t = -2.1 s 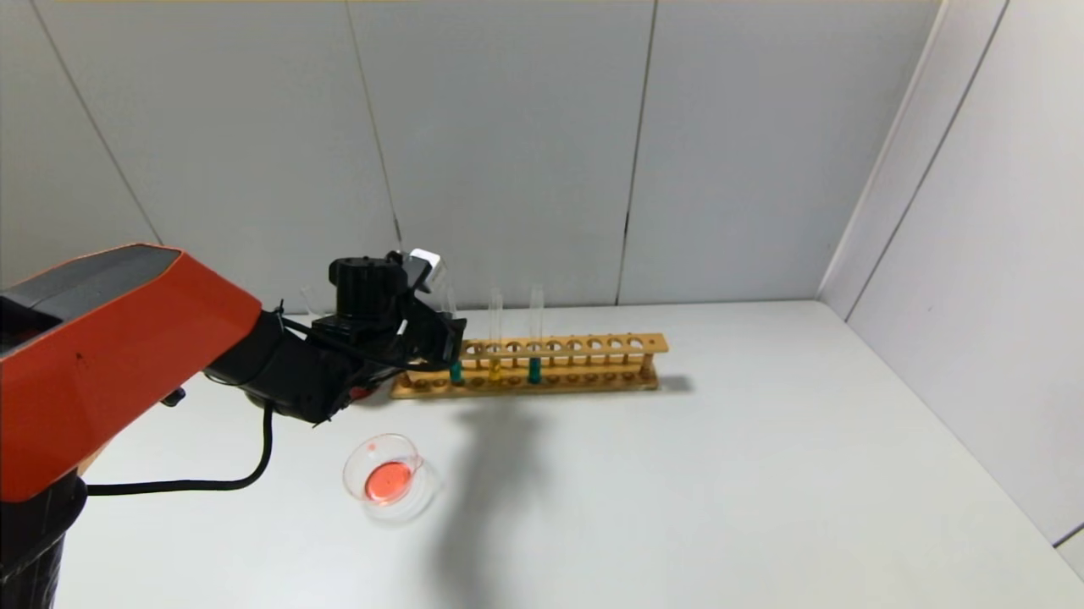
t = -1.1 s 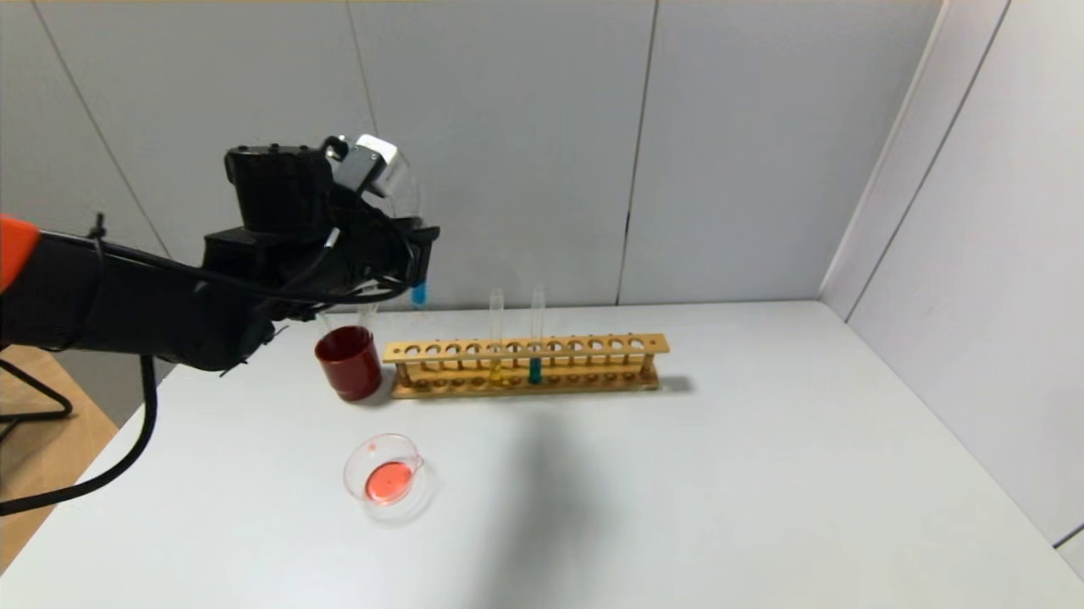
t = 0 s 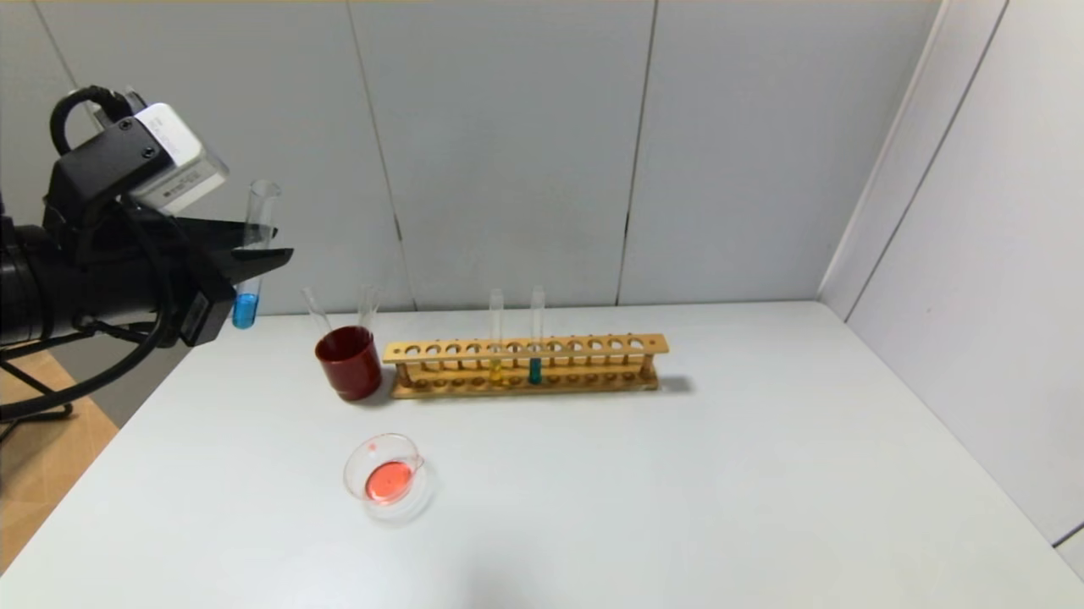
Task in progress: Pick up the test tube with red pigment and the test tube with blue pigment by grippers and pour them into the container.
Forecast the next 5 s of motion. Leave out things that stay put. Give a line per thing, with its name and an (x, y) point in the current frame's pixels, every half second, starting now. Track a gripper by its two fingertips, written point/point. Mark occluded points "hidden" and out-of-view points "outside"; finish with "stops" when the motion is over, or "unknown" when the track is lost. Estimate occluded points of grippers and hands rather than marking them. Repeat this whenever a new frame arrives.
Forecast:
test tube with blue pigment: (254, 254) (235, 259) (249, 293) (262, 299) (274, 306) (284, 343) (283, 357) (288, 370) (293, 379) (298, 387) (313, 389)
robot's left gripper: (270, 228)/(282, 240) (252, 241)/(260, 257) (266, 277)/(270, 293) (273, 289)/(276, 305) (294, 292)/(297, 306) (304, 327)/(306, 341) (300, 343)/(301, 357) (306, 359)/(306, 372) (310, 371)/(309, 384) (317, 379)/(315, 391) (331, 381)/(329, 393)

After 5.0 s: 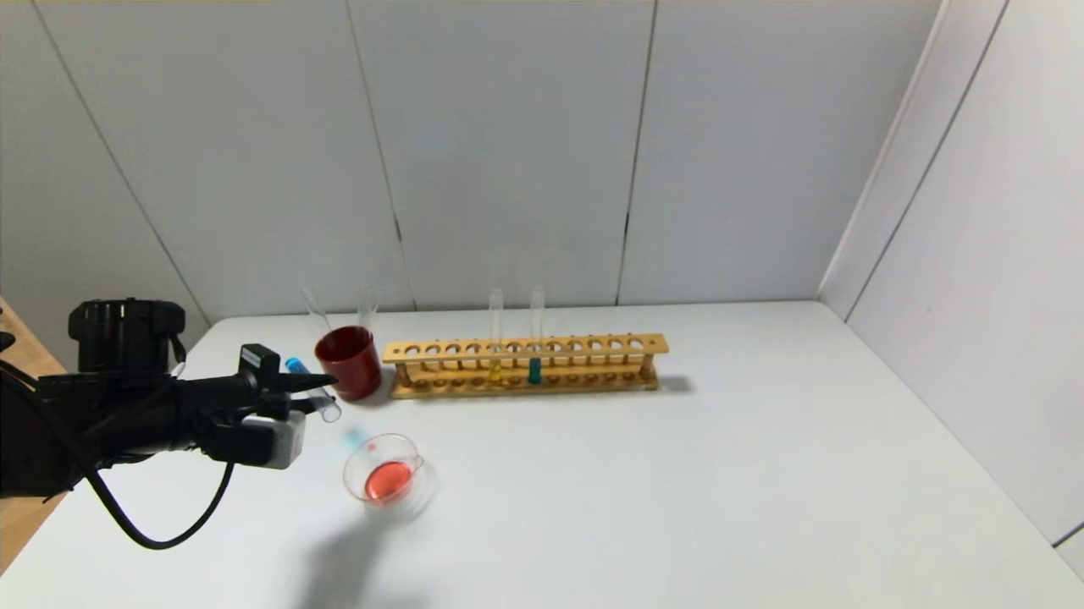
test tube with blue pigment: (313, 389) (318, 372) (320, 367) (334, 370) (336, 372) (339, 374) (343, 372) (342, 365) stops
robot's left gripper: (331, 381)/(329, 393) (337, 364)/(335, 375) (338, 361)/(335, 372) (351, 366)/(349, 377) (352, 366)/(349, 377) (356, 369)/(353, 380) (361, 368)/(358, 378) (358, 361)/(355, 371) stops

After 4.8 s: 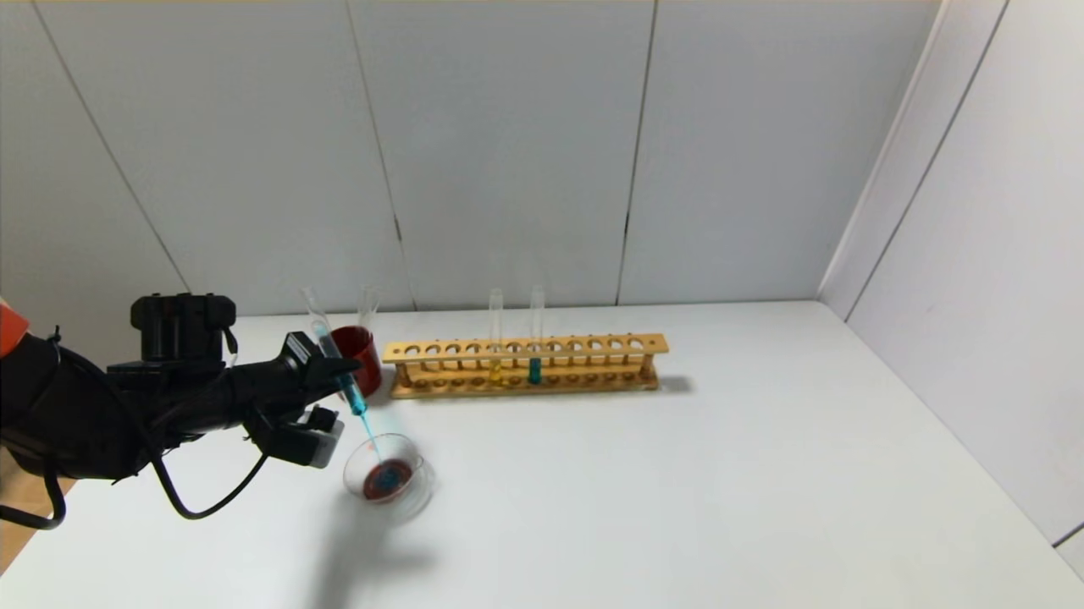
test tube with blue pigment: (339, 364) (337, 364) (337, 370) (340, 368) (339, 365) (334, 354) (330, 338) (326, 319) (320, 321) (312, 333) (315, 305)
robot's left gripper: (356, 364)/(353, 374) (356, 362)/(352, 371) (354, 371)/(349, 380) (353, 367)/(348, 375) (357, 366)/(352, 373) (350, 359)/(344, 366) (351, 342)/(344, 348) (344, 319)/(338, 325) (348, 313)/(341, 318) (332, 333)/(326, 341) (345, 299)/(346, 312)

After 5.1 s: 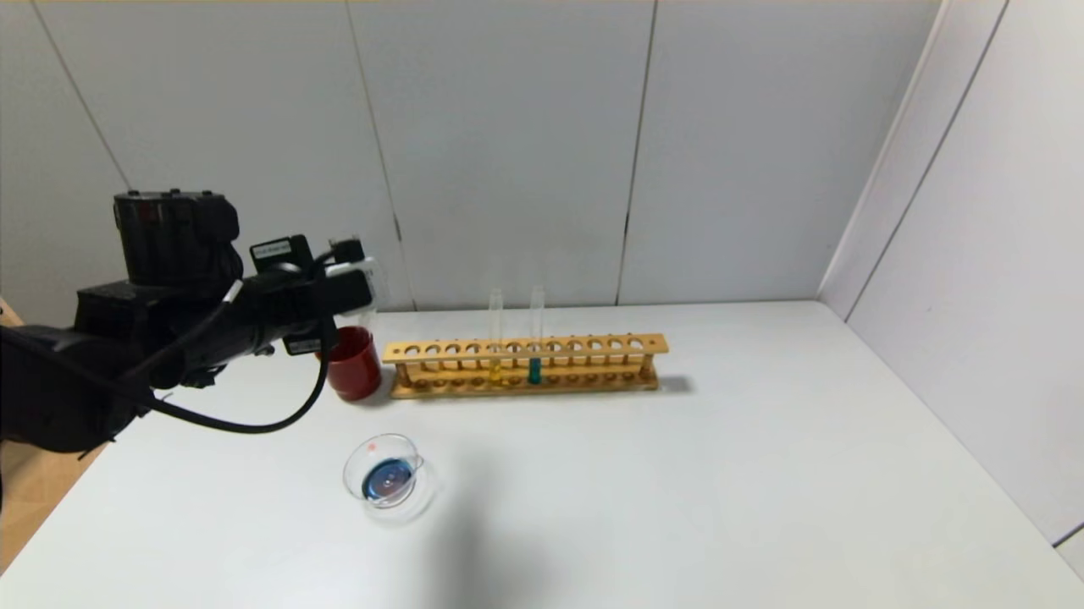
test tube with blue pigment: (318, 291) (315, 270) (320, 272) (326, 276) (328, 282) (332, 294) (342, 330) stops
robot's left gripper: (347, 268)/(351, 280) (325, 241)/(336, 251) (319, 226)/(331, 229) (324, 237)/(335, 239) (324, 256)/(334, 258) (332, 264)/(342, 266) (310, 257)/(354, 265) (259, 207)/(335, 221) (47, 152)/(176, 168) outside outside

